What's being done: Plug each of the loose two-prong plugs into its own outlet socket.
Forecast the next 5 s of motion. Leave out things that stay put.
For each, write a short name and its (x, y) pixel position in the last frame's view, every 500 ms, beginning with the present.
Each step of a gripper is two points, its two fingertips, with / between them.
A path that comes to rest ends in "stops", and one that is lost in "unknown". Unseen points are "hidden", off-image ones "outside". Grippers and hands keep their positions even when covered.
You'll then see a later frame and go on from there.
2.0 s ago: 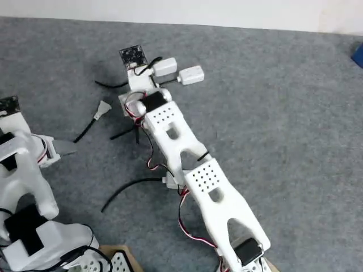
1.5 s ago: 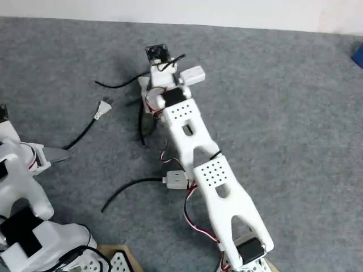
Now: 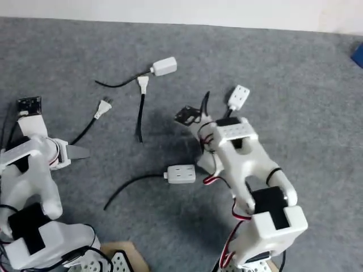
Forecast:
left gripper: (50, 155)/(90, 154) (58, 151)/(98, 153) (67, 147)/(106, 152) (77, 145)/(116, 153) (96, 149)/(137, 161) (99, 150)/(140, 161) (99, 149)/(139, 159) (97, 149)/(136, 156) (84, 151)/(124, 154) (71, 153)/(111, 152) (62, 154)/(96, 152)
right gripper: (217, 148)/(208, 156) (202, 148)/(190, 158) (188, 148)/(173, 160) (178, 151)/(162, 165) (189, 168)/(173, 184) (192, 169)/(175, 185) (192, 166)/(175, 182) (191, 167)/(176, 183) (190, 186)/(178, 202) (189, 204)/(180, 221) (189, 213)/(181, 232)

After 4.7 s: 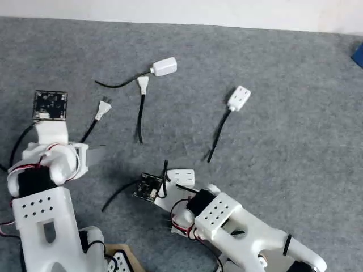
left gripper: (66, 154)/(105, 151) (62, 153)/(96, 150) (62, 153)/(96, 148) (62, 153)/(96, 148) (62, 153)/(96, 148) (62, 153)/(96, 148) (70, 150)/(105, 148) (82, 146)/(120, 148) (94, 141)/(135, 148) (101, 142)/(141, 153) (107, 144)/(144, 159)
right gripper: (189, 212)/(181, 229) (188, 214)/(181, 233) (185, 216)/(180, 234) (185, 217)/(181, 234) (187, 220)/(185, 232) (188, 211)/(185, 220) (184, 196)/(180, 203) (177, 182)/(173, 189) (170, 169)/(165, 175) (167, 163)/(162, 169) (165, 159)/(160, 165)

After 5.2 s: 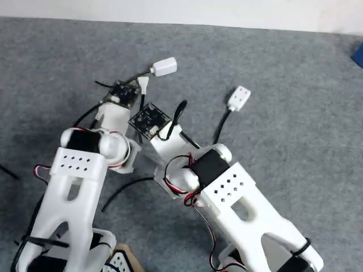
left gripper: (109, 145)/(146, 161) (106, 153)/(145, 165) (104, 161)/(144, 170) (103, 160)/(143, 169) stops
right gripper: (164, 158)/(159, 163) (174, 159)/(169, 164) (184, 160)/(178, 165) (190, 168)/(184, 173) (195, 175)/(189, 180) (194, 175)/(188, 180) (192, 174)/(186, 179) (195, 172)/(189, 178) (195, 173)/(189, 178) (193, 176)/(187, 181) (192, 177)/(185, 183)

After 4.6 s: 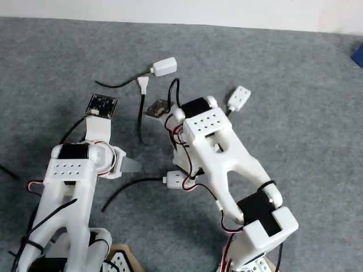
left gripper: (103, 160)/(142, 168) (103, 160)/(142, 168) (106, 162)/(146, 172) (132, 177)/(155, 210) (156, 168)/(170, 196) (165, 170)/(174, 195) (160, 140)/(167, 157) (57, 103)/(68, 112) outside outside outside
right gripper: (193, 177)/(187, 182) (192, 177)/(185, 183) (189, 168)/(174, 176) (241, 108)/(220, 113) (246, 149)/(224, 153) (245, 159)/(223, 162) (244, 162)/(222, 165) (244, 163)/(222, 165) (244, 163)/(222, 165) (243, 164)/(221, 166) (247, 162)/(225, 163)

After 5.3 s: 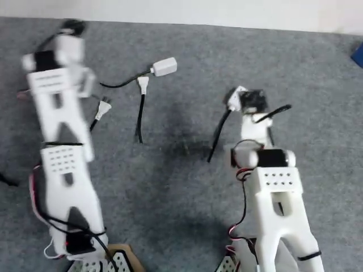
white outlet socket with curved black cord: (146, 73) (146, 73) (146, 73) (145, 73) (151, 82) (161, 94) hidden (173, 162) stops
left gripper: (75, 86)/(101, 94) (134, 81)/(152, 92) (134, 82)/(150, 91) (131, 84)/(144, 89) (142, 85)/(150, 91) (156, 88)/(161, 94) (146, 160)/(149, 167) (126, 153)/(128, 160) (164, 160)/(167, 167) (228, 159)/(232, 165) (247, 159)/(251, 168)
right gripper: (250, 160)/(229, 161) (252, 146)/(231, 146) (252, 149)/(231, 148) (251, 150)/(230, 149) (250, 150)/(229, 149) (250, 150)/(229, 149) (250, 150)/(229, 149) (254, 150)/(233, 148) (273, 151)/(253, 147) (291, 161)/(270, 155) (321, 171)/(302, 161)

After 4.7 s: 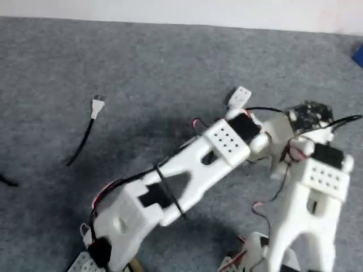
white outlet socket with curved black cord: (173, 162) (173, 162) (173, 162) (173, 162) (173, 162) (173, 162) (173, 162) (136, 127) hidden hidden (150, 215)
left gripper: (251, 154)/(255, 160) (244, 163)/(249, 173) (204, 114)/(215, 124) (137, 93)/(151, 101) (140, 127)/(153, 142) (172, 138)/(186, 156) (180, 141)/(190, 156) (149, 111)/(156, 125) (158, 153)/(160, 169) (159, 203)/(159, 223) (154, 185)/(158, 213)
right gripper: (295, 167)/(275, 160) (339, 174)/(321, 162) (330, 172)/(313, 161) (258, 141)/(236, 141) (230, 152)/(208, 156) (238, 154)/(215, 156) (246, 154)/(223, 155) (248, 154)/(226, 154) stops

